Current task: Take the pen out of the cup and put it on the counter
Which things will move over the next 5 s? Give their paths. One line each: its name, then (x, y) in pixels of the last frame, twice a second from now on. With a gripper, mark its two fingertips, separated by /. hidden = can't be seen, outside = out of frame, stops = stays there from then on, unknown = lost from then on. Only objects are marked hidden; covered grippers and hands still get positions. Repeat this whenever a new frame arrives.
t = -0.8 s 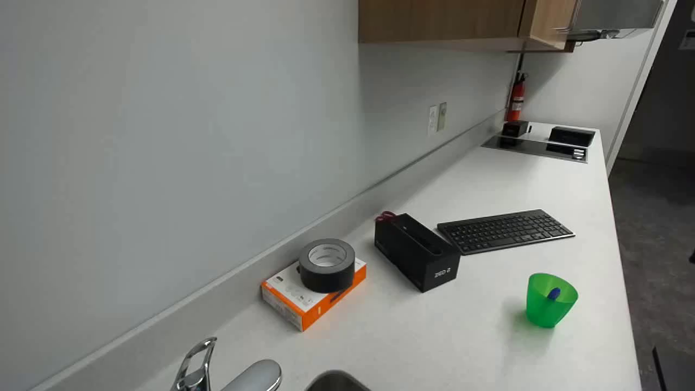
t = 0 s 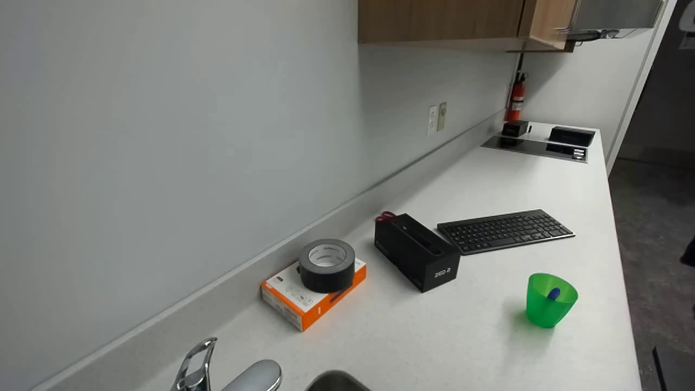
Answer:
gray pen with blue cap: (547, 303) (547, 303) (547, 303) (547, 303) (547, 303) (547, 303) (547, 303) (548, 289) (548, 270) (517, 270) (483, 288)
black robot gripper: (687, 263)/(693, 257) (607, 279)/(613, 270) (579, 288)/(586, 277) (564, 294)/(571, 281) (550, 300)/(558, 286) (550, 299)/(559, 287) (549, 299)/(560, 289) (550, 284)/(561, 275) (552, 264)/(561, 257) (524, 266)/(533, 259) (491, 287)/(500, 279)

